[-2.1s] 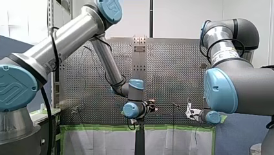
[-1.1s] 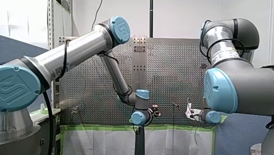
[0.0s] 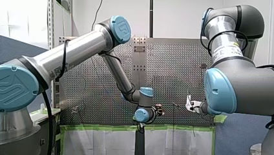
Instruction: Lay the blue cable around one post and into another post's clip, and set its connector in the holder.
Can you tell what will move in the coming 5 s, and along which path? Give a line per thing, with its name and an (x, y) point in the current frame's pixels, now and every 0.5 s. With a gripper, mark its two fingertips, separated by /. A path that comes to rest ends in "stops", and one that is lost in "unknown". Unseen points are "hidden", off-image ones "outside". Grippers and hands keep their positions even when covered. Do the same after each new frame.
left gripper: (161, 106)/(164, 113) (158, 110)/(161, 118) (158, 109)/(161, 117) (159, 108)/(162, 114) (162, 105)/(164, 111) (164, 103)/(167, 110) (164, 103)/(167, 109) (163, 104)/(166, 110) (161, 105)/(164, 111) (158, 104)/(160, 111) (157, 104)/(158, 110)
right gripper: (187, 96)/(189, 96) (187, 96)/(189, 96) (188, 93)/(190, 93) (192, 92)/(194, 92) (197, 89)/(199, 89) (199, 90)/(201, 90) (199, 92)/(201, 92) (200, 95)/(202, 95) (200, 98)/(202, 98) stops

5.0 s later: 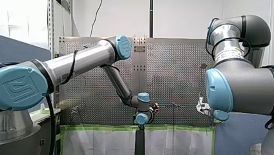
left gripper: (157, 104)/(158, 110) (157, 104)/(158, 110) (157, 105)/(158, 110) (156, 105)/(158, 111) (156, 106)/(157, 111) (156, 105)/(157, 110) (155, 104)/(157, 110) (158, 104)/(161, 112) (161, 106)/(162, 113) (164, 107)/(164, 115) (167, 108)/(165, 116)

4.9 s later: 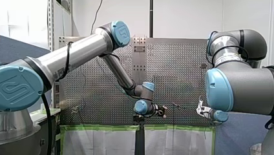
left gripper: (166, 108)/(165, 116) (169, 106)/(167, 115) (168, 106)/(167, 115) (168, 106)/(166, 115) (168, 106)/(166, 115) (168, 106)/(166, 115) (167, 105)/(165, 114) (160, 100)/(159, 108) (150, 92)/(150, 101) (141, 87)/(140, 95) (134, 84)/(134, 91)

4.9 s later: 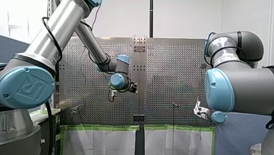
left gripper: (137, 84)/(136, 92) (126, 82)/(125, 89) (112, 74)/(111, 81) (98, 66)/(98, 72) (88, 61)/(88, 67) (85, 61)/(85, 67) (84, 61)/(84, 67) (84, 63)/(84, 69) (82, 63)/(82, 69) stops

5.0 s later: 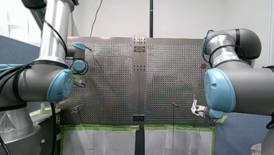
blue cable with connector: (123, 100) (123, 99) (124, 94) (127, 87) (129, 82) (130, 80) (130, 83) stops
right gripper: (194, 100)/(196, 100) (194, 92)/(196, 92) (194, 80)/(196, 80) (192, 66)/(195, 66) (191, 56)/(193, 56) (191, 50)/(193, 50) (194, 56)/(196, 56) (196, 57)/(198, 57) (198, 55)/(200, 55) stops

